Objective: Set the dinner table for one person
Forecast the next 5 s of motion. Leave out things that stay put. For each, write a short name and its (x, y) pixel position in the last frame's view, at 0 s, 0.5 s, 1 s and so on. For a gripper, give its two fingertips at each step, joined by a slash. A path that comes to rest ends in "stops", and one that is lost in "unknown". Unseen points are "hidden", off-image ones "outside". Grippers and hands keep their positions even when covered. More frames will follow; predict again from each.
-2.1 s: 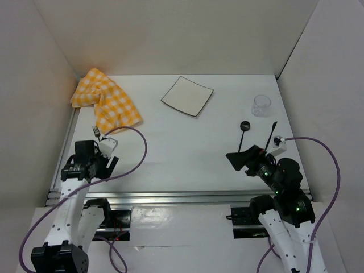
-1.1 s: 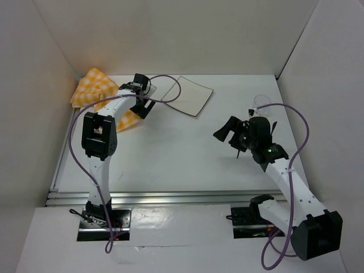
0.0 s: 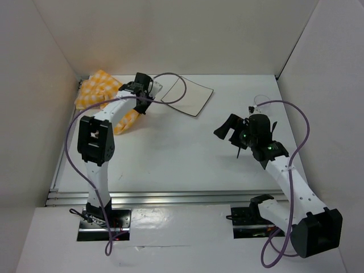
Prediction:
yellow checkered cloth: (109, 101) (150, 129) (146, 144) (145, 147) (145, 146) (151, 144) (163, 142) (171, 141) (171, 141) (169, 136) (166, 121)
robot's left gripper: (142, 112)/(142, 112) (151, 148)/(151, 148) (141, 179)/(141, 179) (138, 184)/(138, 184) (138, 183)/(138, 183) (127, 134)/(127, 134) (132, 121)/(132, 121) (144, 154)/(144, 154) (143, 155)/(143, 155) (142, 150)/(142, 150) (122, 98)/(122, 98)
robot's right gripper: (215, 132)/(229, 138) (213, 129)/(228, 136) (190, 131)/(202, 137) (167, 119)/(178, 125) (164, 119)/(166, 120) (175, 104)/(175, 104) (198, 117)/(203, 120) (198, 136)/(209, 144) (197, 127)/(205, 133) (200, 132)/(200, 132) (222, 69)/(222, 69)

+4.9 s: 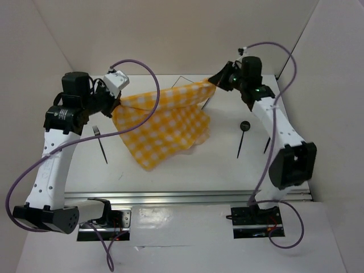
yellow checkered cloth: (163, 121) (176, 121) (174, 102) (171, 68) (174, 95) (177, 122) (177, 128) (176, 137) (177, 142) (176, 143) (174, 154)
robot's left gripper: (122, 101)/(122, 101) (125, 99)/(125, 99) (124, 65)/(124, 65) (123, 51)/(123, 51) (129, 140)/(134, 154) (127, 137)/(136, 146) (134, 155)/(134, 155) (125, 167)/(125, 167) (126, 148)/(130, 151) (136, 151)/(140, 154) (132, 160)/(136, 164)
robot's right gripper: (210, 80)/(210, 80) (230, 83)/(230, 83) (220, 58)/(220, 58) (225, 54)/(225, 54) (219, 139)/(233, 147) (217, 147)/(231, 155) (221, 152)/(221, 152) (223, 158)/(226, 160) (220, 147)/(221, 147) (212, 146)/(212, 146) (211, 161)/(212, 161)

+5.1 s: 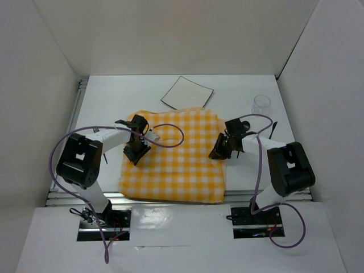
square white plate: (188, 96) (188, 96) (186, 96) (183, 95) (181, 93) (181, 91) (180, 86) (178, 108) (176, 135) (173, 155) (173, 161)
robot's left gripper: (133, 161)/(136, 164) (138, 146)/(141, 150) (140, 150)/(144, 153) (142, 147)/(147, 151) (147, 149)/(151, 153) (148, 150)/(153, 155) (149, 149)/(154, 154) (140, 127)/(145, 131) (129, 128)/(134, 131) (129, 134)/(134, 137) (128, 135)/(133, 138)
robot's right gripper: (210, 155)/(212, 157) (202, 97)/(214, 103) (202, 98)/(209, 104) (201, 99)/(201, 99) (199, 95)/(199, 95) (199, 93)/(199, 93) (199, 85)/(199, 85) (199, 99)/(199, 99) (198, 124)/(198, 124) (193, 146)/(193, 146) (194, 154)/(194, 154)

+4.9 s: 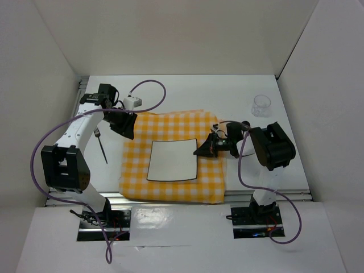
yellow checkered cloth: (173, 156) (173, 156) (173, 156) (174, 155) (175, 146) (175, 143) stops
square white plate: (173, 160) (174, 163) (174, 163) (174, 161) (175, 151) (175, 149) stops
black spoon: (242, 138) (242, 138) (242, 138) (242, 138) (242, 138) (242, 138) (242, 138) (233, 135) (220, 131) (209, 131) (204, 139)
robot's left gripper: (128, 135)/(133, 138) (127, 137)/(133, 140) (121, 140)/(127, 143) (129, 146)/(135, 149) (132, 133)/(138, 136) (135, 127)/(141, 130) (126, 121)/(138, 127) (118, 123)/(132, 128) (111, 125)/(125, 130) (101, 129)/(116, 132) (99, 130)/(114, 133)
robot's right gripper: (194, 153)/(194, 153) (194, 155)/(196, 157) (201, 137)/(207, 140) (213, 140)/(213, 140) (212, 125)/(212, 125) (212, 120)/(217, 122) (237, 129)/(247, 134) (241, 138)/(241, 138) (233, 131)/(233, 131) (208, 133)/(208, 133) (204, 139)/(204, 139)

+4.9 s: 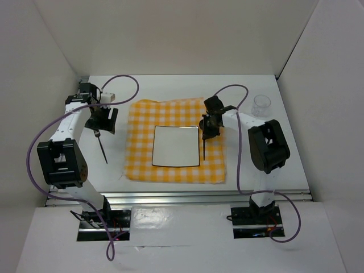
black fork: (100, 143) (100, 143) (100, 143) (100, 143) (104, 143) (106, 142) (107, 131) (135, 134) (144, 138) (146, 141) (146, 141)
robot's left gripper: (99, 130)/(114, 133) (97, 132)/(112, 134) (97, 137)/(111, 139) (98, 144)/(110, 146) (105, 145)/(105, 145) (107, 144)/(107, 144) (108, 133)/(108, 133) (139, 134)/(139, 134) (146, 141)/(146, 141) (146, 141)/(146, 141) (144, 143)/(148, 143)
robot's right gripper: (204, 138)/(204, 138) (205, 141)/(205, 141) (203, 136)/(213, 138) (205, 131)/(214, 132) (206, 127)/(215, 128) (208, 125)/(217, 126) (208, 125)/(218, 126) (221, 125)/(230, 127) (236, 125)/(245, 129) (254, 126)/(267, 135) (261, 137)/(276, 147)

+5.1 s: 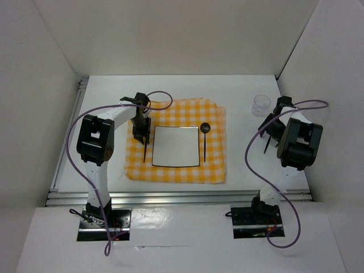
black knife: (271, 136) (270, 137) (271, 140) (267, 131) (223, 132) (218, 139) (217, 141) stops
robot's left gripper: (144, 143)/(149, 143) (143, 141)/(148, 141) (141, 142)/(146, 142) (132, 137)/(136, 136) (126, 132)/(131, 131) (126, 132)/(131, 131) (126, 132)/(131, 131) (127, 132)/(132, 131) (126, 133)/(131, 132) (123, 132)/(128, 132) (116, 131)/(121, 131)
robot's right gripper: (262, 137)/(276, 146) (268, 136)/(272, 139) (271, 142)/(271, 142) (266, 132)/(266, 132) (223, 134)/(223, 134) (218, 140)/(218, 140) (217, 143)/(217, 143) (217, 143)/(218, 143) (219, 136)/(225, 138) (258, 96)/(269, 103) (261, 101)/(270, 107)

